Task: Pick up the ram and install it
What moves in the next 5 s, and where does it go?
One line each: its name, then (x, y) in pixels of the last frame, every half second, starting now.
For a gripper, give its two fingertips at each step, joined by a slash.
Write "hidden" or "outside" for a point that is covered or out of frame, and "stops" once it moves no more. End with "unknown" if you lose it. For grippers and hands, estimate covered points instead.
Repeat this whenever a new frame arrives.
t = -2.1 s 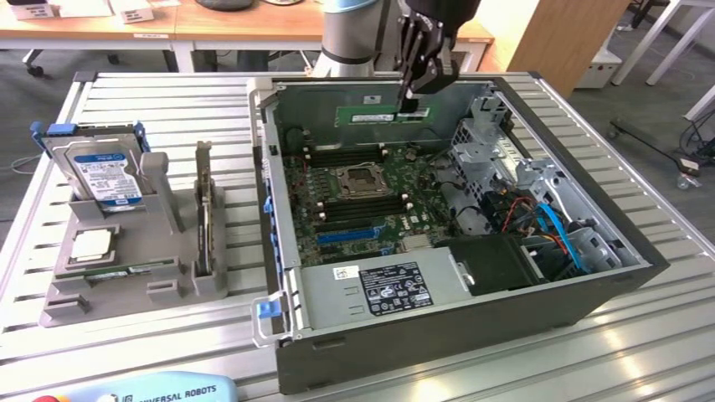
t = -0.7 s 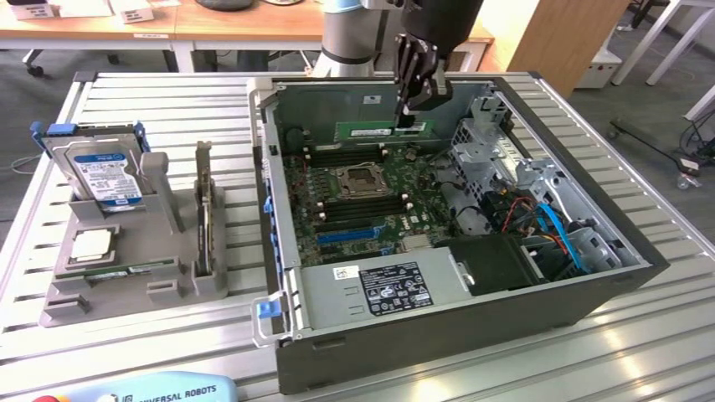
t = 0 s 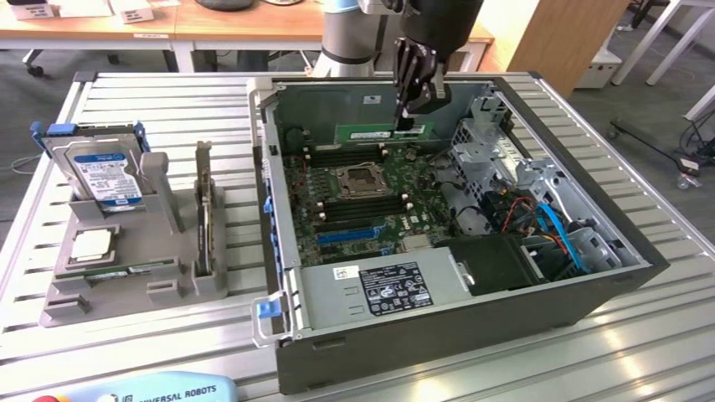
green RAM stick: (383, 133) (383, 133) (383, 133) (383, 134) (383, 137) (382, 140) (381, 144) (380, 147) (379, 150) stops
gripper: (401, 126)/(401, 127) (400, 126)/(401, 127) (400, 126)/(401, 127) (400, 126)/(401, 127) (400, 129)/(400, 130) (398, 133)/(399, 134) (397, 138)/(398, 138) (396, 141)/(397, 142) (396, 144)/(396, 145) (395, 147)/(395, 148) (394, 150)/(394, 151)

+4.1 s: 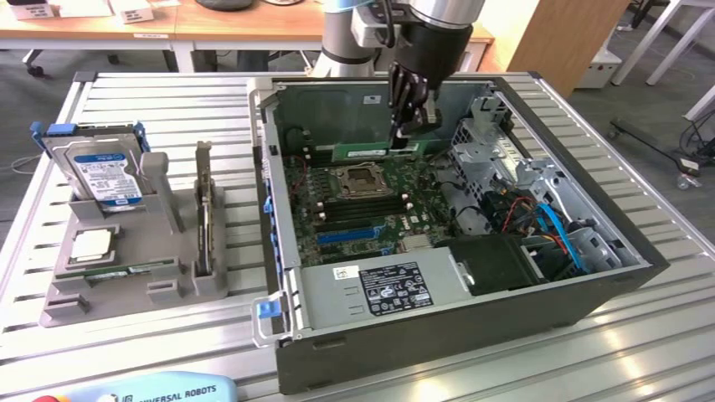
green RAM stick: (379, 151) (378, 153) (378, 156) (377, 159) (377, 161) (377, 162) (378, 164) (379, 166) (378, 169) stops
gripper: (395, 145)/(396, 145) (394, 148)/(395, 149) (394, 151)/(394, 152) (393, 154)/(393, 155) (392, 156)/(392, 157) (392, 156)/(392, 157) (393, 159)/(393, 159) (394, 161)/(394, 162) (394, 162)/(394, 163) (393, 165)/(393, 166) (392, 169)/(392, 170)

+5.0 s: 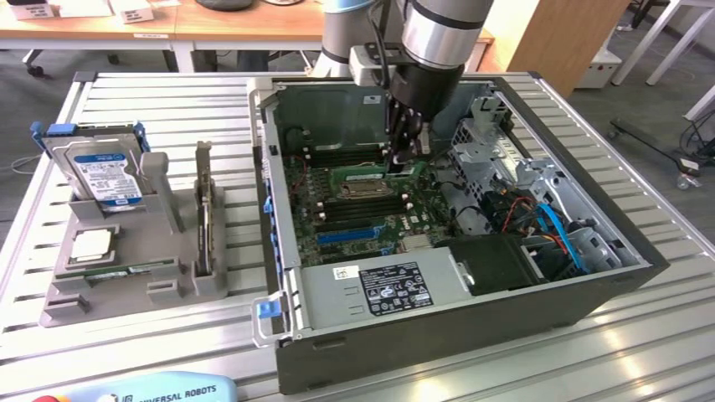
green RAM stick: (378, 174) (377, 177) (376, 180) (375, 183) (375, 185) (374, 188) (373, 191) stops
gripper: (392, 169)/(392, 170) (391, 172)/(391, 173) (390, 175)/(390, 176) (389, 178)/(390, 179) (389, 180)/(389, 181) (388, 183)/(388, 184) (387, 185)/(387, 186) stops

